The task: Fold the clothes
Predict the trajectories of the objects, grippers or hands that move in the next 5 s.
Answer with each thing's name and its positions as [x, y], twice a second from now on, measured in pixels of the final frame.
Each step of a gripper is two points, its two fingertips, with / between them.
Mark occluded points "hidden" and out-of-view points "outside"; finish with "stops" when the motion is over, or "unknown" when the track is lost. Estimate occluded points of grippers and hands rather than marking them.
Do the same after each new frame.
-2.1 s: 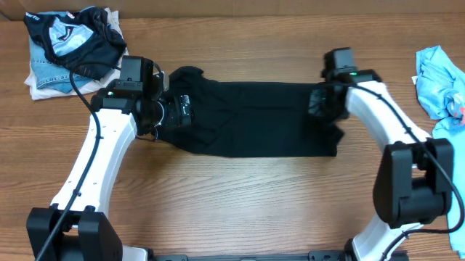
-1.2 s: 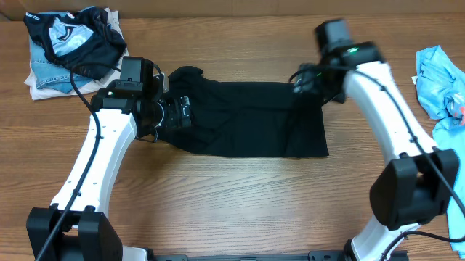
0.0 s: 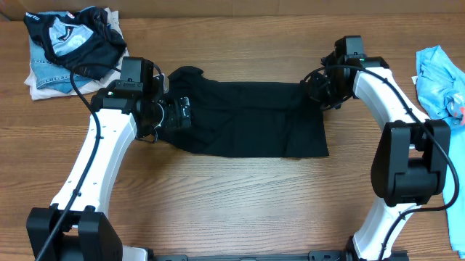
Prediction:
black garment: [243, 117] [243, 117] [243, 117] [243, 117] [243, 117] [243, 117] [243, 117] [243, 117] [243, 118] [243, 120] [274, 118]
robot's right gripper: [302, 99]/[302, 99] [268, 91]/[274, 94] [299, 84]/[322, 94] [278, 113]/[295, 117] [266, 119]/[274, 121] [288, 93]/[315, 102] [319, 96]/[345, 104] [308, 107]/[328, 115] [299, 118]/[307, 122] [310, 127]/[311, 128] [336, 117]/[336, 117]

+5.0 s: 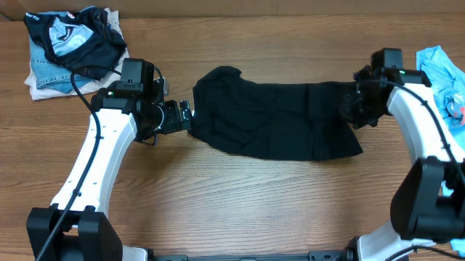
black garment: [274, 118] [260, 117] [251, 117] [251, 117] [249, 116] stops
robot's right gripper: [336, 117]/[336, 117] [292, 117]/[295, 117] [265, 117]/[288, 121] [293, 79]/[318, 89] [269, 91]/[272, 93] [253, 64]/[276, 77] [276, 84]/[277, 84] [256, 95]/[256, 95] [254, 92]/[254, 92] [281, 83]/[282, 84] [258, 124]/[258, 124]

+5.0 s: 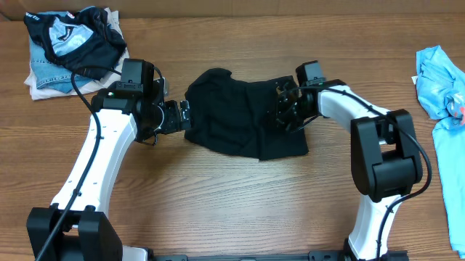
robot's right gripper: [258, 124]/[258, 124] [254, 96]/[257, 98] [241, 102]/[245, 104] [259, 81]/[262, 83] [268, 96]/[271, 99] [244, 132]/[248, 134] [264, 116]/[271, 121] [266, 142]/[274, 148] [264, 92]/[276, 100] [261, 87]/[270, 93] [262, 69]/[271, 76]

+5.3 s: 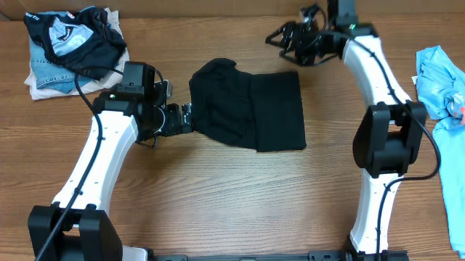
black garment: [248, 108] [248, 108] [248, 108] [248, 108] [248, 108] [249, 109] [252, 109] [230, 113] [192, 117] [204, 119] [227, 121]
robot's left gripper: [161, 130]/[193, 124] [177, 127]/[205, 122] [185, 105]/[211, 101] [183, 102]/[210, 98] [195, 102]/[219, 98] [200, 108]/[222, 104] [221, 112]/[222, 112] [200, 119]/[200, 118] [144, 116]/[145, 116] [189, 109]/[189, 109] [216, 112]/[216, 112]
robot's right gripper: [268, 40]/[283, 53] [299, 34]/[329, 47] [304, 29]/[337, 41] [290, 34]/[323, 44] [285, 35]/[318, 45] [285, 35]/[317, 45] [285, 36]/[317, 45] [285, 36]/[317, 44] [288, 36]/[322, 44] [292, 36]/[327, 43] [292, 37]/[327, 44]

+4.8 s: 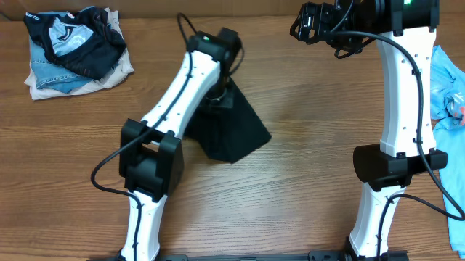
black garment: [226, 121] [228, 120] [228, 120] [229, 120] [232, 120] [236, 120] [239, 120] [243, 120] [248, 122] [253, 125] [262, 125]
robot's left gripper: [212, 112]/[213, 112] [211, 113]/[211, 113] [209, 113]/[210, 113] [221, 112]/[222, 112] [228, 112]/[229, 112] [230, 112]/[230, 112] [234, 112]/[234, 112] [250, 105]/[251, 105] [258, 106]/[261, 105] [263, 107]/[266, 106] [271, 109]/[287, 108]
robot's right gripper: [292, 36]/[327, 43] [303, 61]/[313, 63] [280, 110]/[280, 110] [261, 121]/[261, 121] [265, 122]/[266, 122] [285, 90]/[285, 90] [273, 111]/[273, 111] [262, 116]/[263, 116] [264, 119]/[265, 119] [286, 95]/[287, 95] [307, 95]/[307, 96]

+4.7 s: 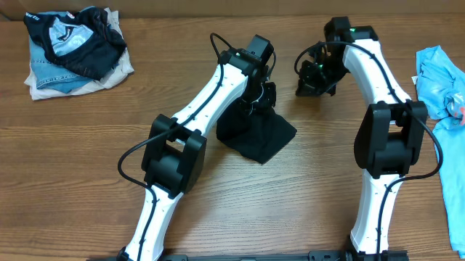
black garment: [256, 126] [267, 125] [267, 118] stops
robot's left gripper: [264, 111]/[270, 110] [277, 110]/[300, 110] [283, 87]/[316, 94] [227, 67]/[264, 65] [158, 80]/[192, 63] [153, 82]/[188, 66] stops
robot's right gripper: [297, 95]/[297, 95] [313, 95]/[314, 95] [330, 97]/[330, 97] [325, 93]/[328, 95] [277, 108]/[293, 107] [268, 117]/[289, 111] [279, 115]/[279, 115] [302, 123]/[314, 122] [305, 110]/[320, 110] [249, 119]/[272, 110] [242, 111]/[255, 103]

